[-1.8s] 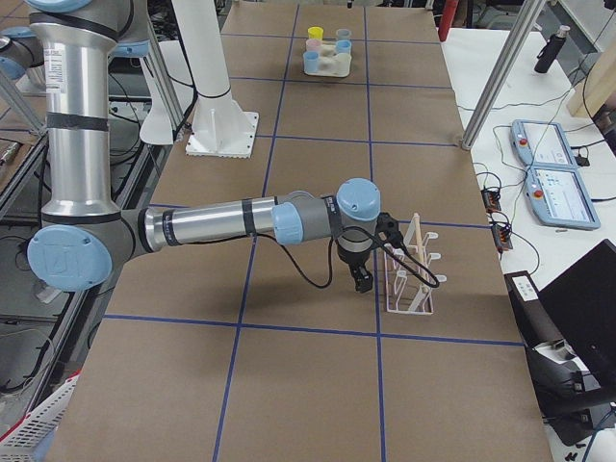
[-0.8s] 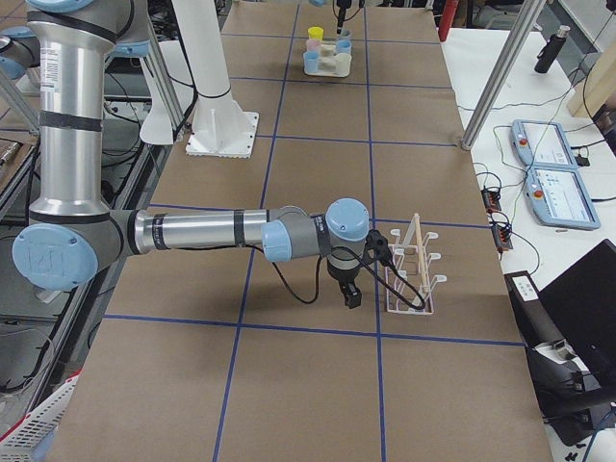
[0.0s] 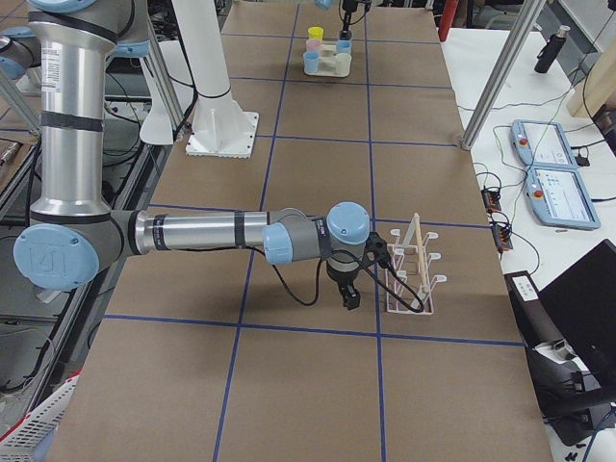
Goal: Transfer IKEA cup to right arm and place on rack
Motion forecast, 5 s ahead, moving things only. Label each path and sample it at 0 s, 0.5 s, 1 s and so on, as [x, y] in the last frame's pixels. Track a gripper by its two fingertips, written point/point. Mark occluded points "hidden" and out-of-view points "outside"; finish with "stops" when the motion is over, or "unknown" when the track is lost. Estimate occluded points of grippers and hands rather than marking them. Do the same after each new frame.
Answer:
grey cup: [346, 38] [347, 35] [355, 23] [362, 16] [360, 30] [354, 40] [348, 51] [343, 62] [332, 59] [321, 56] [324, 59]
robot's left gripper: [342, 36]/[341, 38] [345, 32]/[345, 33] [354, 14]/[354, 14] [356, 8]/[356, 8] [353, 28]/[353, 28] [352, 52]/[352, 52] [350, 65]/[350, 65] [334, 66]/[335, 66] [319, 61]/[319, 61] [311, 62]/[312, 62] [306, 64]/[307, 63]
robot's right gripper: [333, 274]/[347, 303] [333, 271]/[347, 301] [328, 261]/[338, 291] [350, 227]/[352, 257] [385, 178]/[383, 206] [390, 135]/[385, 161] [374, 103]/[367, 130] [353, 86]/[349, 113] [332, 64]/[329, 89] [326, 52]/[324, 77] [323, 50]/[320, 73]

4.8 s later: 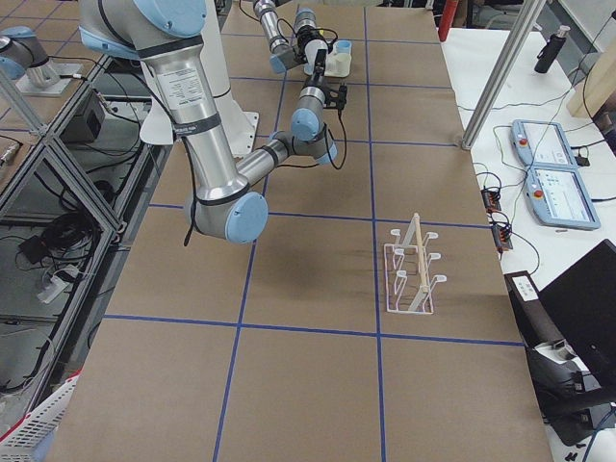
grey cup: [316, 55] [332, 64] [348, 74] [365, 83] [397, 112] [396, 155] [386, 201] [385, 224] [389, 228] [394, 232] [395, 237]
robot's left gripper: [308, 63]/[309, 62] [306, 65]/[306, 64] [310, 67]/[322, 54] [331, 66]/[344, 45] [354, 71]/[362, 57] [374, 56]/[379, 52] [374, 44]/[376, 47] [373, 43]/[375, 46] [373, 42]/[375, 46] [372, 42]/[374, 45] [372, 34]/[374, 39]
robot's right gripper: [324, 51]/[321, 75] [323, 51]/[320, 72] [327, 52]/[325, 69] [368, 75]/[367, 94] [407, 116]/[409, 135] [408, 165]/[414, 182] [393, 202]/[399, 219] [391, 210]/[397, 226] [396, 213]/[402, 229] [401, 219]/[407, 236] [401, 226]/[407, 248]

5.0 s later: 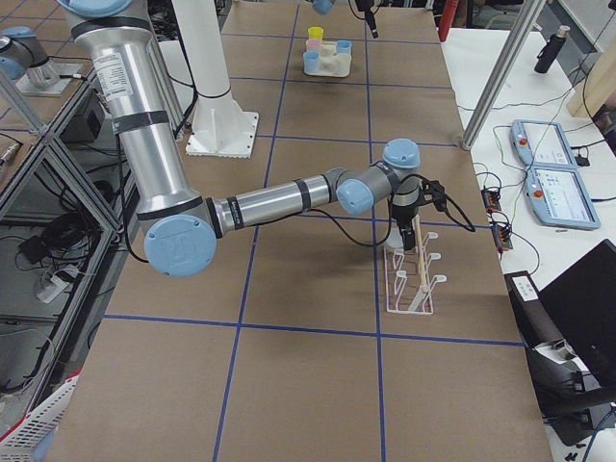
light blue cup: [344, 50] [344, 50] [343, 50] [342, 50] [341, 49] [345, 46] [358, 37] [349, 48] [339, 58] [329, 62] [320, 54]
robot's left gripper: [372, 33]/[374, 38] [363, 26]/[364, 34] [343, 30]/[343, 39] [338, 39]/[338, 46] [338, 46]/[338, 48] [340, 41]/[340, 41] [356, 32]/[357, 32] [354, 50]/[354, 50] [340, 71]/[340, 70] [322, 69]/[322, 68] [311, 62]/[312, 62]
robot's right gripper: [401, 226]/[407, 248] [404, 215]/[411, 239] [404, 199]/[409, 223] [399, 194]/[404, 218] [398, 191]/[402, 215] [389, 171]/[390, 194] [366, 136]/[364, 157] [351, 99]/[348, 123] [341, 78]/[337, 105] [336, 70]/[333, 96] [324, 55]/[321, 79]

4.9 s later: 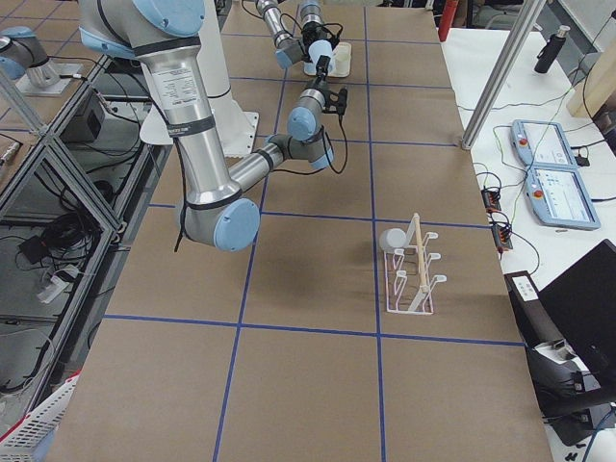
light blue cup: [321, 54] [318, 55] [315, 55] [331, 74] [365, 112] [400, 150] [404, 182] [406, 214] [402, 233] [400, 239] [399, 243]
robot's left gripper: [314, 63]/[314, 63] [307, 63]/[308, 62] [305, 65]/[307, 62] [317, 65]/[329, 44] [342, 67]/[351, 49] [369, 56]/[375, 48] [381, 40]/[387, 40] [380, 25]/[384, 31] stops
robot's right gripper: [327, 58]/[324, 83] [319, 49]/[317, 73] [318, 50]/[317, 68] [335, 63]/[334, 81] [368, 110]/[369, 129] [400, 141]/[403, 162] [412, 164]/[418, 183] [408, 198]/[419, 215] [403, 221]/[415, 236] [401, 227]/[413, 242] [400, 232]/[412, 246]

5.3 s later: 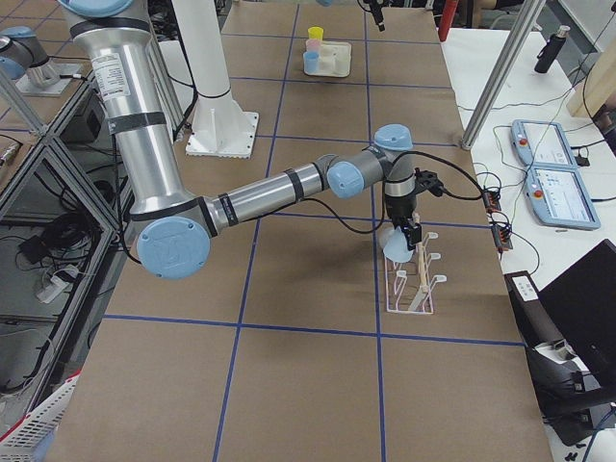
light blue cup: [398, 246] [398, 250] [397, 253] [396, 257] stops
robot's left gripper: [377, 25]/[380, 31] [377, 26]/[380, 32] [377, 26]/[380, 32] [377, 26]/[380, 32] [377, 25]/[380, 31] [368, 21]/[369, 30] [357, 29]/[357, 38] [348, 45]/[348, 51] [341, 54]/[341, 59] [339, 58]/[339, 58] [351, 56]/[351, 56]
robot's right gripper: [399, 234]/[411, 248] [399, 238]/[411, 252] [397, 241]/[409, 255] [398, 241]/[410, 255] [397, 236]/[412, 254] [399, 225]/[413, 245] [399, 216]/[410, 237] [396, 214]/[407, 235] [396, 214]/[406, 236] [392, 204]/[401, 225] [377, 182]/[383, 206]

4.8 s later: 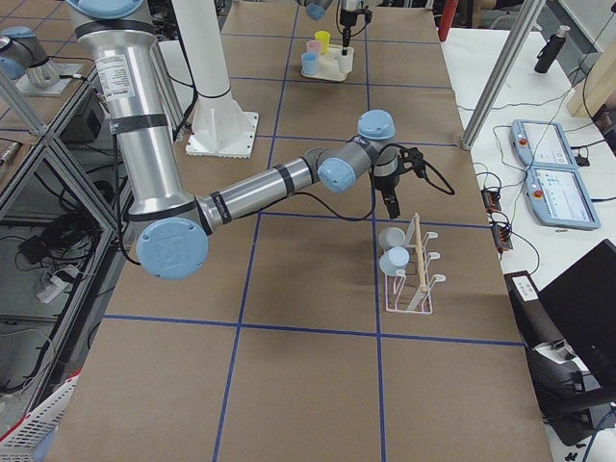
cream white cup: [345, 62] [340, 67] [335, 72] [330, 77] [320, 72] [311, 68] [308, 66] [305, 65] [306, 66] [327, 80] [348, 94]
robot's left gripper: [343, 56]/[343, 56] [354, 56]/[354, 56] [345, 69]/[346, 69] [325, 78]/[325, 77] [308, 76]/[308, 75] [306, 76]/[306, 75] [305, 72]/[305, 72] [298, 72]/[298, 72] [295, 72]/[296, 72] [297, 73]/[301, 67] [329, 66]/[341, 44]
robot's right gripper: [384, 193]/[392, 215] [372, 168]/[376, 192] [363, 134]/[362, 161] [356, 107]/[352, 135] [339, 91]/[338, 120] [313, 72]/[313, 98] [304, 59]/[304, 83] [308, 59]/[307, 82] [309, 60]/[308, 77] [309, 60]/[309, 76] [336, 73]/[336, 91]

